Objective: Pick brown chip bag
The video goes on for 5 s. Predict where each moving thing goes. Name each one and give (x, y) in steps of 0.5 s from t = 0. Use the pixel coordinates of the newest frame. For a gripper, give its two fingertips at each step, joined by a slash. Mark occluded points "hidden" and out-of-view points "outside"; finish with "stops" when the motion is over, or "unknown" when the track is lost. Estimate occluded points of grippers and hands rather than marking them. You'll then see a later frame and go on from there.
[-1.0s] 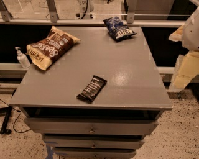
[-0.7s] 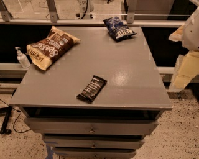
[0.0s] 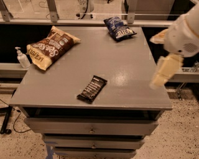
brown chip bag: (51, 48) (51, 48) (51, 48) (51, 48) (51, 48) (51, 48) (51, 48) (50, 47) (48, 46) (49, 45) (52, 43)
robot gripper: (154, 86)/(151, 40) (125, 77)/(123, 36) (106, 72)/(107, 33) (100, 68)/(104, 31) (87, 61)/(96, 28) (72, 56)/(79, 27) (62, 51)/(68, 25) (61, 46)/(66, 28) (62, 42)/(63, 35) (63, 39)/(63, 33) (61, 30)/(62, 26)

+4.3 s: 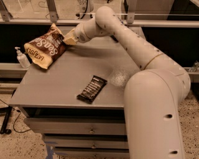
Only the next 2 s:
brown chip bag: (48, 46) (51, 44) (54, 41) (54, 35) (46, 20)
robot gripper: (64, 41)/(64, 36) (62, 33)/(62, 28) (60, 25)/(60, 21) (57, 15)/(58, 12) (51, 1)/(52, 0)

